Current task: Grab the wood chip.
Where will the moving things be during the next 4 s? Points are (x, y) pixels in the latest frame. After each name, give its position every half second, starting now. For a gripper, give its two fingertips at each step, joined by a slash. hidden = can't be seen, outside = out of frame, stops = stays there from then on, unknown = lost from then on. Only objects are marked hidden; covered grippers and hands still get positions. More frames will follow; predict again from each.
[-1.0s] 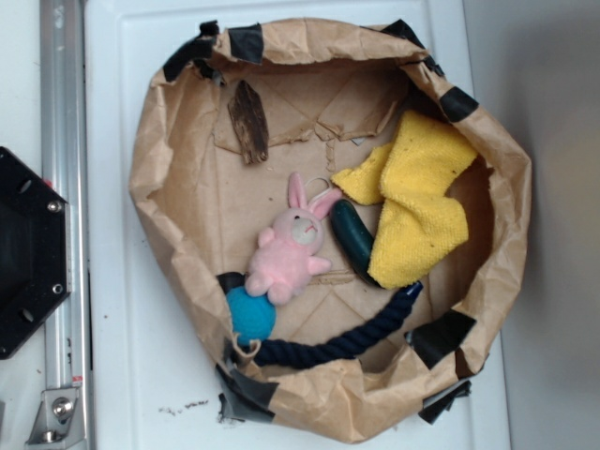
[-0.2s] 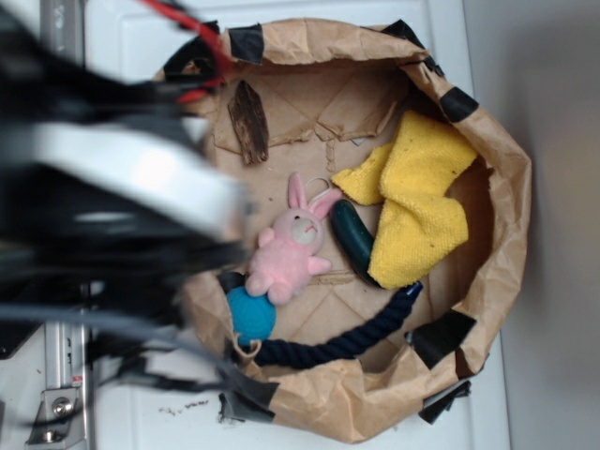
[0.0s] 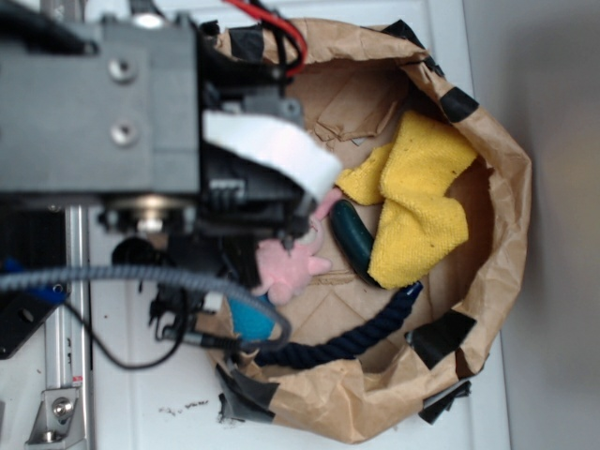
black robot gripper: (230, 141)/(225, 220) (274, 97)/(251, 164) (279, 112)/(267, 179) (250, 120)/(239, 185) (252, 93)/(236, 156) (271, 85)/(246, 143) (257, 96)/(246, 157) (258, 105)/(247, 164) (261, 102)/(242, 161)

